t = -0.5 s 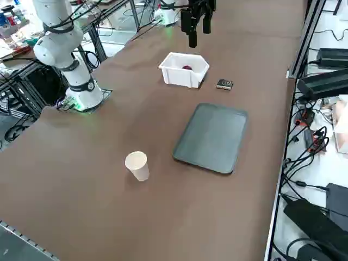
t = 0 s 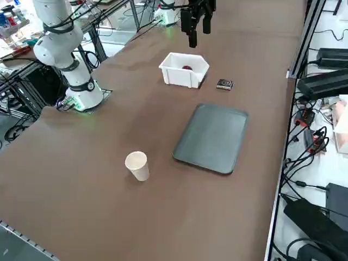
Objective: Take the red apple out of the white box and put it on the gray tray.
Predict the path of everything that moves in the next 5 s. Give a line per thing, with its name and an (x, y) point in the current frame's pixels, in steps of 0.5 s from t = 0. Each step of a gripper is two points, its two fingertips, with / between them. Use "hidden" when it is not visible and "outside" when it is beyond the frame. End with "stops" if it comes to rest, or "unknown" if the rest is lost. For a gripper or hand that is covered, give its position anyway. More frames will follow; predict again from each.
gripper: (193, 47)/(207, 34) (193, 49)/(207, 35) (196, 56)/(209, 44) (202, 58)/(220, 51) (198, 55)/(218, 55) (193, 55)/(210, 58) (187, 60)/(203, 63) (181, 63)/(196, 66) (179, 64)/(194, 67) (180, 67)/(195, 69) (180, 69)/(194, 71)

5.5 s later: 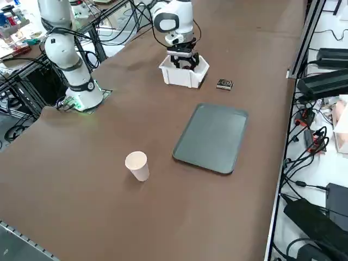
red apple: (186, 71) (187, 69) (188, 68) (189, 68) (193, 73) (197, 79) (200, 101) (203, 124) (210, 127) (217, 130) (221, 127)
gripper: (178, 71)/(193, 73) (178, 74)/(192, 76) (181, 76)/(193, 77) (182, 65)/(195, 65) (182, 51)/(197, 50) (190, 76)/(205, 70) (192, 111)/(204, 102) (200, 132)/(209, 122) (205, 134)/(214, 123) (210, 133)/(220, 120) (210, 112)/(221, 98)

